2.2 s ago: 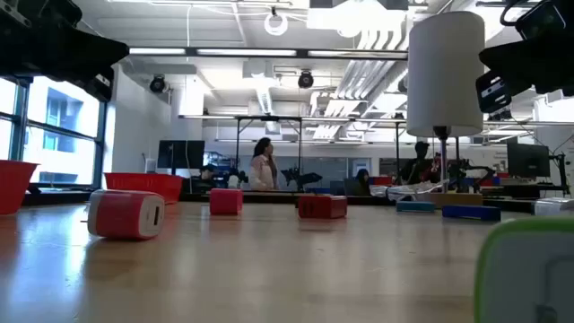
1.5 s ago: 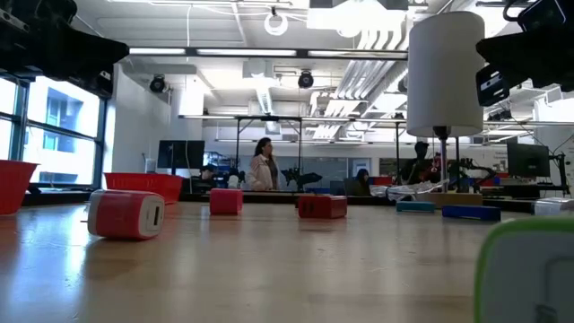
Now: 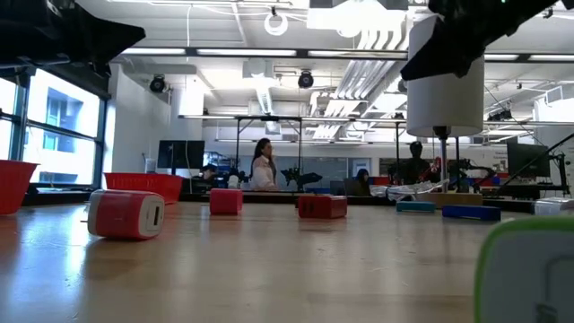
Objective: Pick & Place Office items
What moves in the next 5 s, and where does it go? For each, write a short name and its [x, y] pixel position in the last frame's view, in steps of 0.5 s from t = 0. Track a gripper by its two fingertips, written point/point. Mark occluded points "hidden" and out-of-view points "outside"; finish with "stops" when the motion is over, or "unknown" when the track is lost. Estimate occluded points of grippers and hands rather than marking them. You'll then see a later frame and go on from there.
small teal box: [415, 206] [415, 206] [415, 206] [415, 205] [415, 204] [415, 203] [414, 203] [410, 202] [406, 200] [404, 198] [401, 201]
robot's left gripper: [146, 33]/[146, 33] [153, 32]/[153, 30] [167, 34]/[165, 21] [171, 37]/[165, 22] [172, 37]/[166, 24] [172, 37]/[166, 24] [172, 38]/[166, 24] [172, 41]/[167, 28] [172, 43]/[167, 29] [173, 47]/[168, 33] [177, 51]/[173, 38]
robot's right gripper: [399, 75]/[400, 78] [411, 127]/[428, 135] [416, 165]/[432, 165] [419, 193]/[437, 190] [411, 209]/[425, 204] [411, 208]/[425, 204] [416, 209]/[427, 206] [416, 207]/[421, 206] [416, 207]/[419, 206] [415, 205]/[418, 204] [411, 175]/[411, 175]

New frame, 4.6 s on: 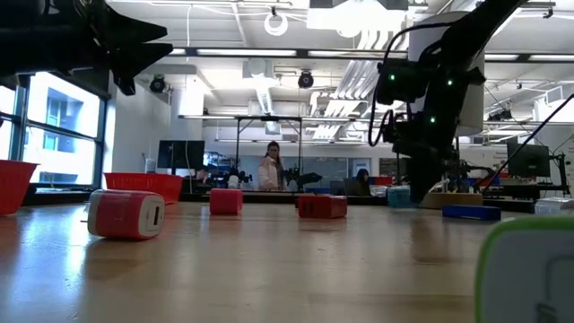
small teal box: [404, 197] [400, 202] [398, 205] [398, 205] [398, 205] [398, 205] [398, 205] [395, 204] [396, 178] [376, 127] [358, 93]
robot's left gripper: [174, 49]/[168, 35] [178, 52]/[173, 39] [180, 57]/[175, 44] [180, 57]/[176, 44] [180, 57]/[176, 44] [180, 57]/[176, 44] [181, 63]/[176, 51] [181, 65]/[176, 53] [179, 64]/[173, 52] [198, 81]/[197, 66] [273, 89]/[276, 73]
robot's right gripper: [414, 200]/[415, 200] [409, 170]/[409, 170] [380, 155]/[388, 156] [381, 162]/[397, 166] [386, 189]/[402, 188] [391, 211]/[405, 206] [393, 213]/[407, 211] [398, 214]/[405, 212] [401, 188]/[408, 184] [365, 121]/[373, 121] [350, 90]/[358, 92]

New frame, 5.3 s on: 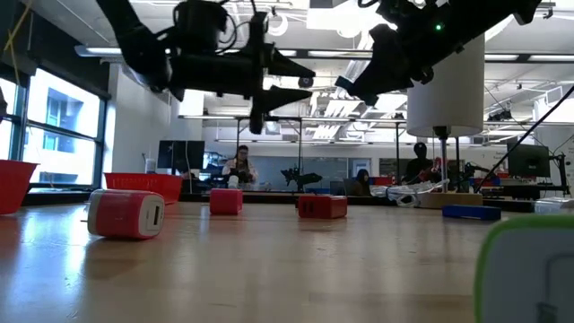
small teal box: [356, 91] [358, 95] [358, 97] [358, 98] [359, 97] [350, 99] [343, 98] [342, 95] stops
robot's left gripper: [312, 95]/[314, 77] [330, 94]/[332, 76] [330, 97]/[333, 80] [333, 95]/[336, 77] [333, 97]/[336, 79] [334, 98]/[337, 80] [335, 95]/[338, 77] [335, 95]/[338, 77] [334, 95]/[338, 78] [335, 90]/[337, 82] [335, 86]/[336, 79]
robot's right gripper: [350, 95]/[358, 96] [352, 100]/[360, 100] [353, 100]/[360, 100] [353, 101]/[360, 100] [353, 99]/[360, 99] [341, 110]/[348, 108] [339, 104]/[346, 101] [338, 99]/[345, 95] [337, 100]/[344, 96] [337, 100]/[344, 95] [331, 89]/[341, 86]

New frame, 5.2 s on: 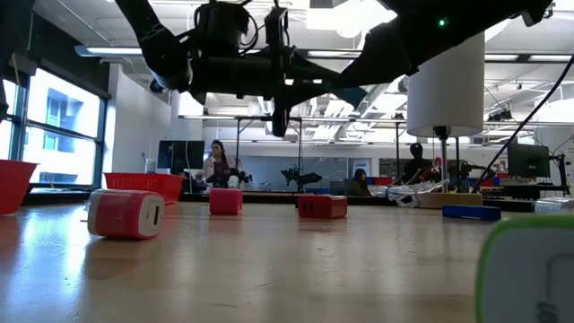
small teal box: [344, 92] [339, 88] [325, 85] [305, 81] [274, 77] [236, 74] [194, 75] [179, 87] [143, 83] [109, 67] [76, 60]
robot's left gripper: [334, 88]/[334, 82] [331, 86]/[332, 80] [316, 80]/[317, 75] [298, 74]/[299, 69] [268, 71]/[269, 66] [232, 71]/[232, 65] [199, 68]/[200, 61] [186, 82]/[187, 75] [156, 70]/[157, 63] [116, 59]/[117, 53] [85, 50]/[85, 44]
robot's right gripper: [333, 84]/[345, 80] [341, 72]/[350, 69] [358, 75]/[364, 71] [363, 85]/[369, 80] [363, 89]/[369, 84] [356, 99]/[363, 94] [353, 105]/[360, 100] stops

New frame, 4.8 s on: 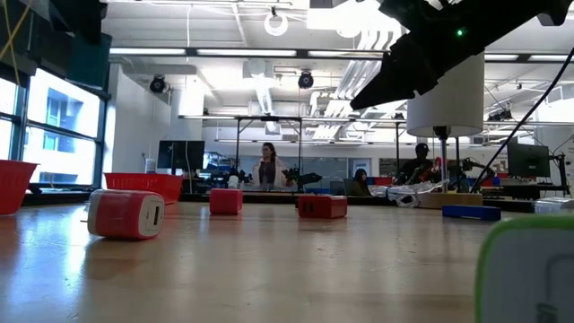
small teal box: [89, 60] [56, 61] [31, 77] [10, 91] hidden hidden hidden hidden hidden hidden hidden
robot's left gripper: [99, 50]/[99, 44] [68, 51]/[68, 45] [39, 68]/[41, 63] [10, 82]/[13, 78] outside outside outside outside outside outside outside
robot's right gripper: [351, 106]/[358, 101] [346, 104]/[354, 101] [340, 105]/[349, 103] [335, 101]/[343, 99] [327, 94]/[335, 95] [326, 93]/[333, 94] [318, 88]/[325, 91] [316, 94]/[323, 96] [316, 94]/[323, 96] stops

